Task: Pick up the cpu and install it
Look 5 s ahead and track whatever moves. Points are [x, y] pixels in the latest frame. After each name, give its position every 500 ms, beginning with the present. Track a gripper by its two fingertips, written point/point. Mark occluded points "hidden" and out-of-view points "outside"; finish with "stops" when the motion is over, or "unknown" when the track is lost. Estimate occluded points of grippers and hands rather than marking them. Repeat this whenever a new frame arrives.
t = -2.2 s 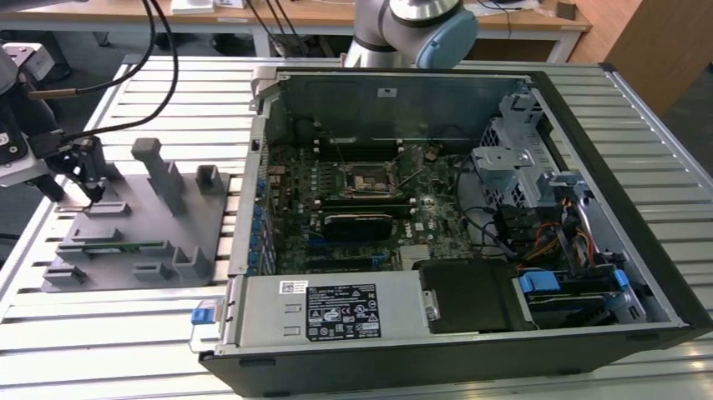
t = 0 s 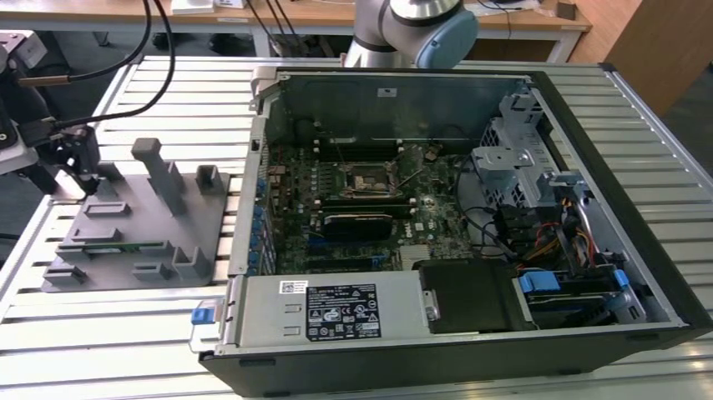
silver square CPU: [68, 192] [67, 191] [65, 190] [63, 189] [62, 187] [61, 186] [60, 184] [58, 183] [57, 181] stops
gripper: [97, 208]/[64, 209] [96, 207]/[63, 208] [95, 206]/[62, 207] [95, 205]/[61, 206] [94, 203]/[60, 204] [93, 202]/[59, 203] [92, 200]/[57, 201] [90, 199]/[56, 200] [89, 197]/[54, 198] stops

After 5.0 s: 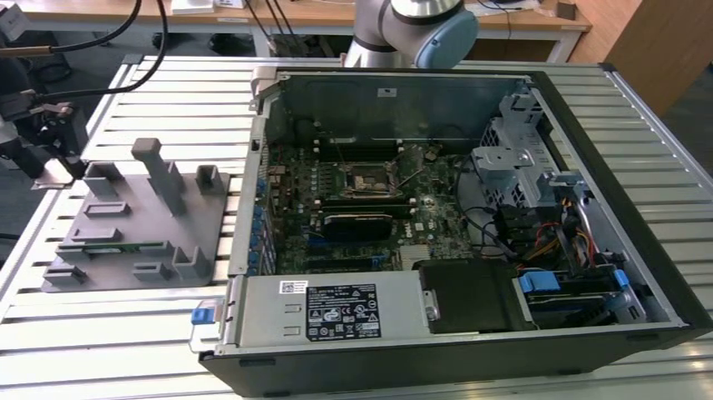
silver square CPU: [53, 177] [51, 175] [49, 173] [48, 171] [45, 169] [43, 166] [42, 164] [40, 162] [38, 160] [35, 158] [33, 156]
gripper: [86, 194]/[51, 195] [84, 192]/[49, 193] [83, 190]/[47, 191] [82, 188]/[46, 189] [80, 186]/[44, 187] [79, 184]/[42, 185] [77, 182]/[40, 183] [75, 180]/[38, 181] [73, 178]/[36, 179] stops

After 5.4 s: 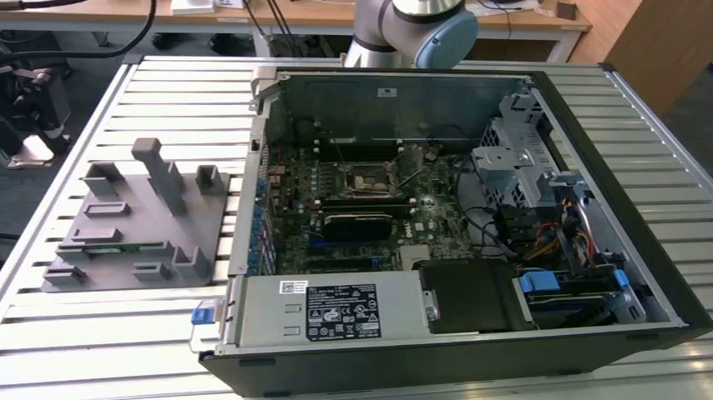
silver square CPU: [31, 154] [29, 152] [26, 148] [23, 143] [19, 139] [16, 134] [12, 129] [8, 124] [4, 120] [2, 114] [0, 109]
gripper: [69, 173]/[32, 173] [67, 170]/[29, 171] [65, 167]/[27, 168] [62, 164]/[23, 165] [58, 159]/[19, 160] [55, 156]/[16, 156] [52, 152]/[12, 152] [49, 148]/[8, 148] [45, 143]/[4, 144] [41, 138]/outside [37, 132]/outside

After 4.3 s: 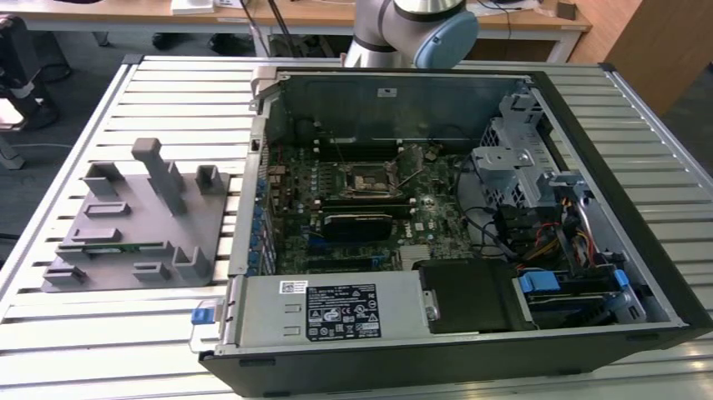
silver square CPU: [2, 117] [1, 111] [0, 106] [0, 101] [0, 98] hidden hidden hidden hidden hidden [32, 88]
gripper: [43, 140]/[1, 141] [39, 135]/outside [35, 129]/outside [31, 124]/outside [27, 119]/outside [22, 113]/outside [21, 110]/outside [30, 109]/outside [42, 110]/outside [58, 111]/[14, 112] [72, 113]/[28, 113]

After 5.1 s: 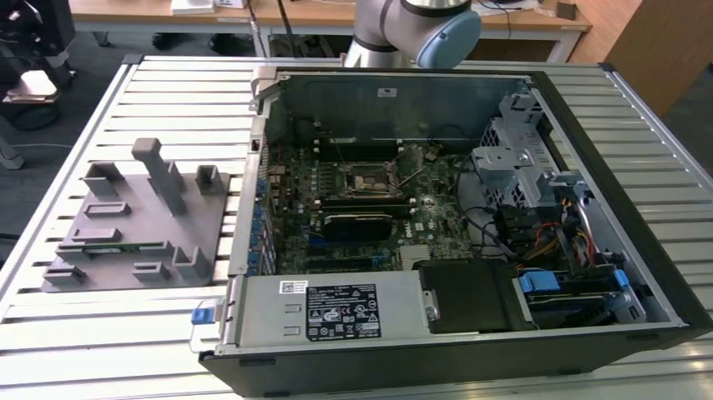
silver square CPU: [32, 88] [45, 90] [56, 92] [65, 94] [75, 97] [85, 98] [97, 100] [109, 102] [120, 103] [132, 105] [147, 106]
gripper: [75, 113]/[31, 113] [88, 115]/[45, 115] [96, 117]/[53, 118] [103, 119]/[61, 120] [112, 121]/[70, 121] [122, 122]/[80, 123] [131, 123]/[90, 124] [142, 125]/[101, 125] [152, 126]/[112, 127] [163, 127]/[122, 128] [174, 129]/[135, 129]

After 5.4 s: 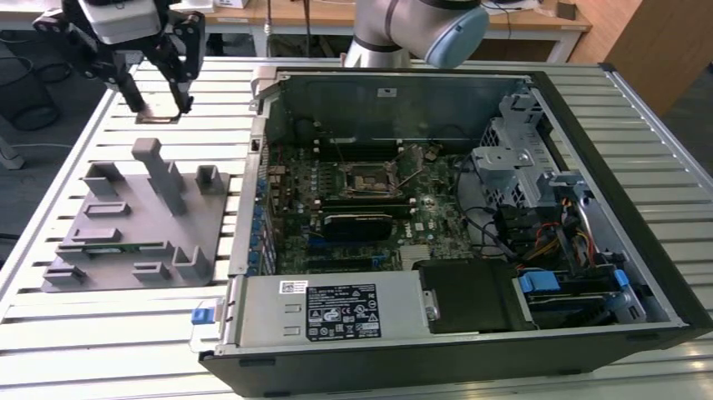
silver square CPU: [158, 108] [172, 110] [183, 112] [193, 113] [202, 114] [211, 115] [221, 116] [231, 117] [243, 117] [257, 118] [267, 119]
gripper: [189, 130]/[149, 130] [202, 131]/[163, 131] [212, 132]/[173, 132] [220, 133]/[182, 134] [228, 134]/[190, 135] [238, 135]/[200, 136] [246, 136]/[209, 136] [255, 136]/[218, 137] [267, 137]/[230, 138] [279, 138]/[243, 138] [293, 138]/[257, 139]

